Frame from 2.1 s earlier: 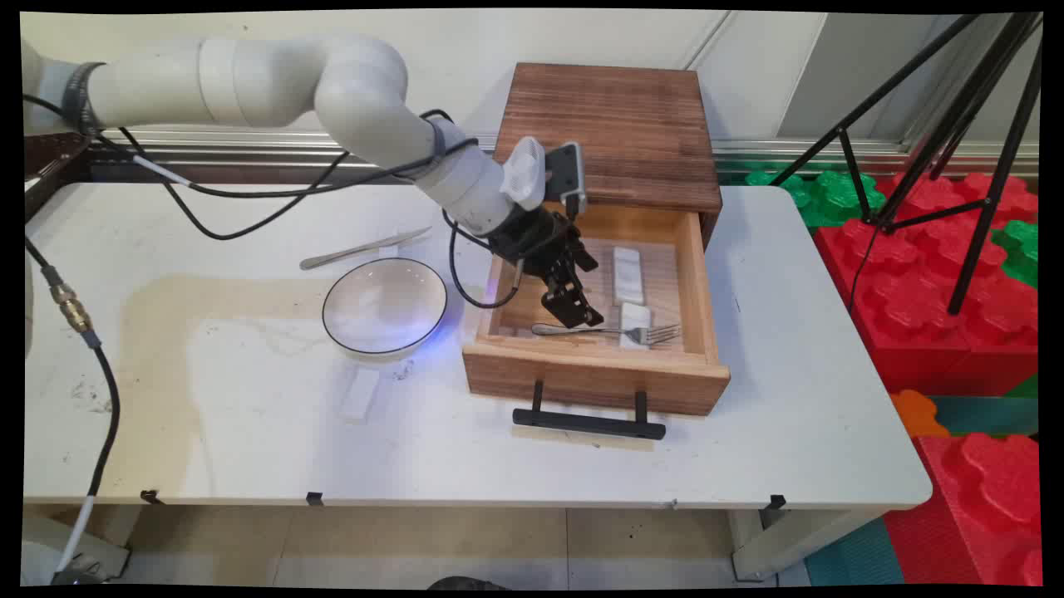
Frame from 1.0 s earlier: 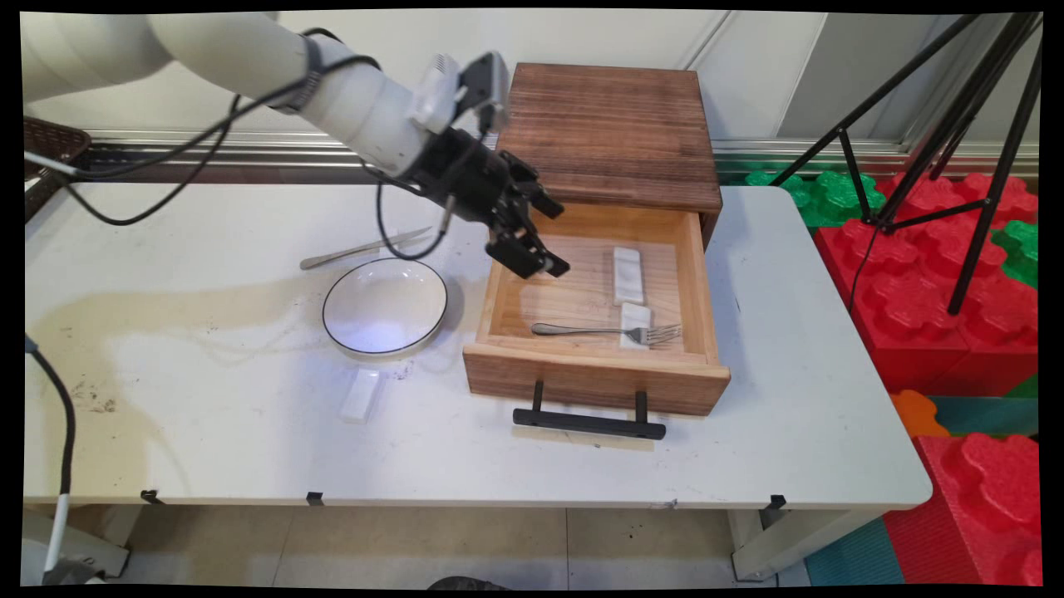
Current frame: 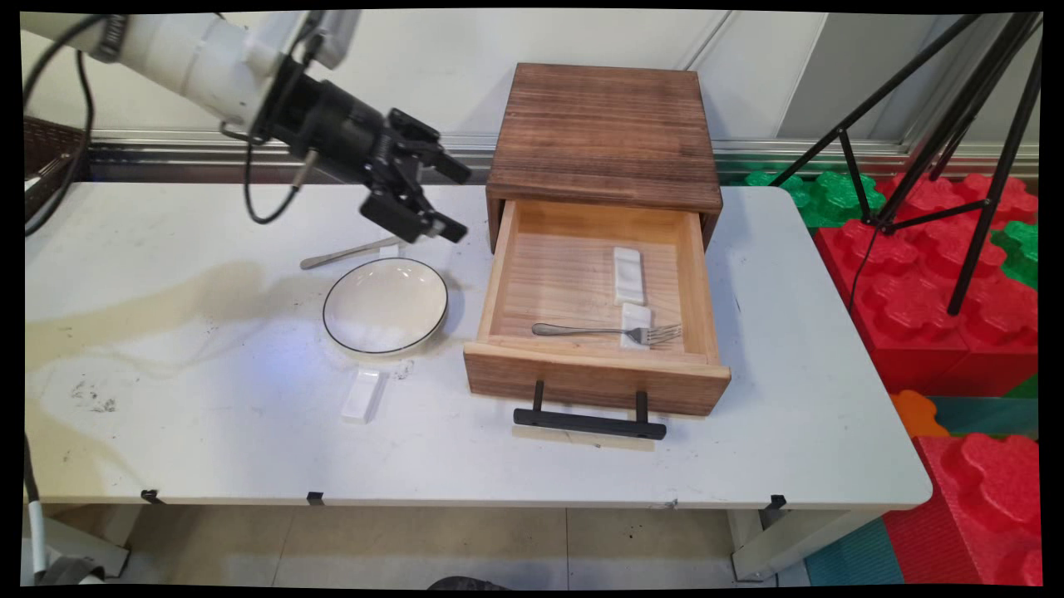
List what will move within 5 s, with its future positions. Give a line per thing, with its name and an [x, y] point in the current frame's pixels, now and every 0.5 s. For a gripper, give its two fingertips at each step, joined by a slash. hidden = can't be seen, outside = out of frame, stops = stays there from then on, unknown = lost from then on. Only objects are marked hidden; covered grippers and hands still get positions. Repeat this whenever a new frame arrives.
black robot gripper: [459, 234]/[464, 176] [412, 223]/[420, 166] [362, 225]/[366, 173] [323, 233]/[323, 183] [313, 240]/[312, 191] [302, 247]/[301, 199] [305, 251]/[302, 206] [326, 253]/[322, 210] [345, 257]/[341, 216] [356, 262]/[352, 224] [362, 263]/[358, 231]

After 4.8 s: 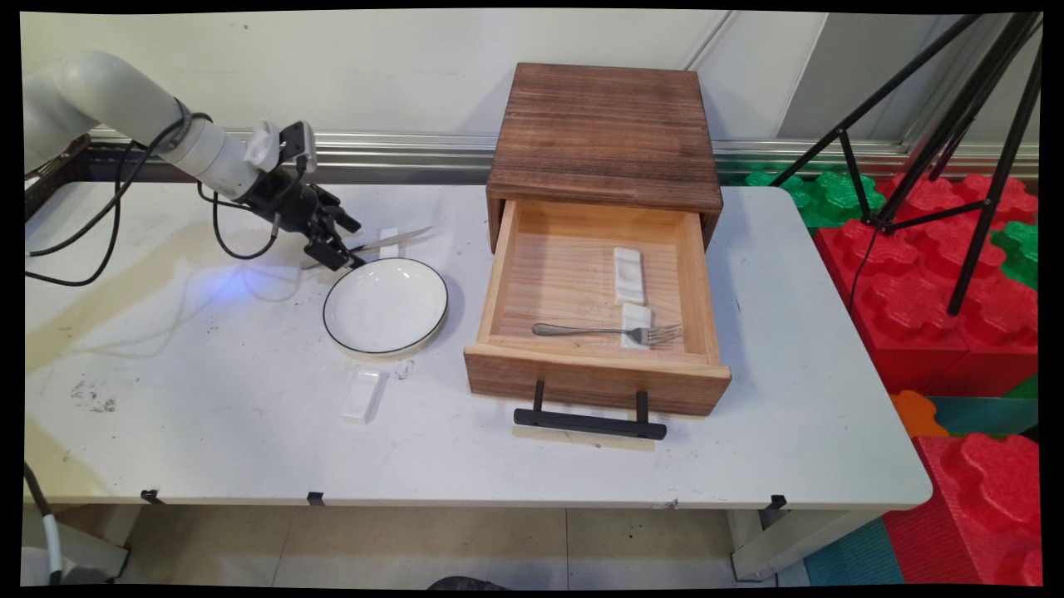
silver table knife: [366, 248] [367, 248] [366, 247] [364, 241] [363, 225] [363, 210] [374, 189] [412, 168] [469, 166] [523, 183] [573, 205]
black robot gripper: [361, 264]/[356, 228] [364, 261]/[361, 236] [365, 257]/[363, 242] [364, 248]/[362, 239] [363, 233]/[362, 225] [361, 218]/[361, 210] [373, 198]/[373, 189] [412, 177]/[412, 167] [467, 176]/[467, 167] [518, 194]/[518, 184] [567, 215]/[567, 205]

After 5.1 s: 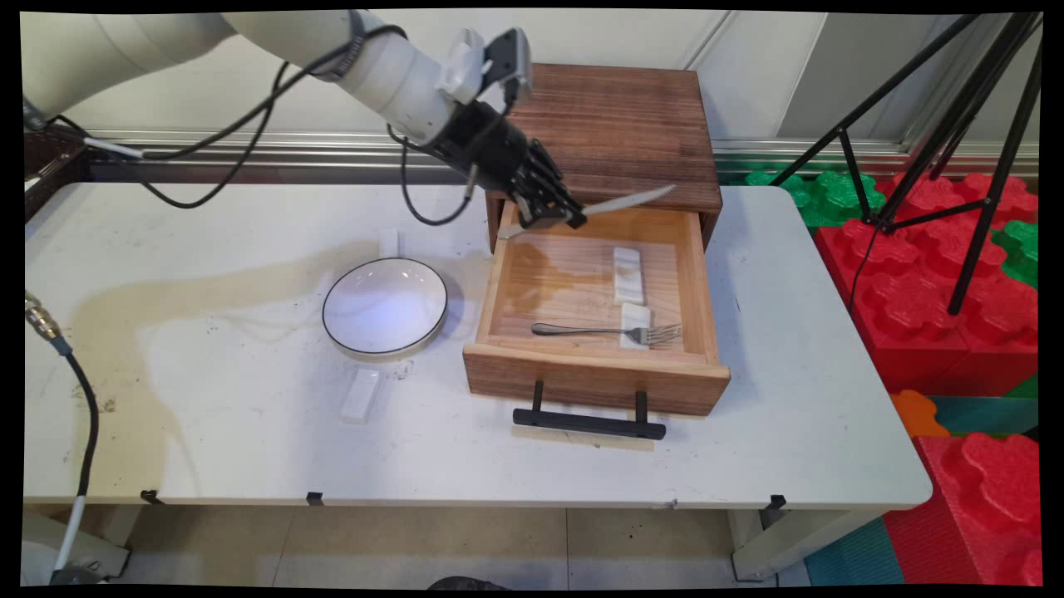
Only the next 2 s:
silver table knife: [587, 211] [602, 239] [604, 250] [601, 256] [600, 261]
black robot gripper: [580, 221]/[580, 211] [598, 249]/[598, 237] [599, 258]/[599, 247] [594, 264]/[594, 254] [592, 269]/[592, 259]

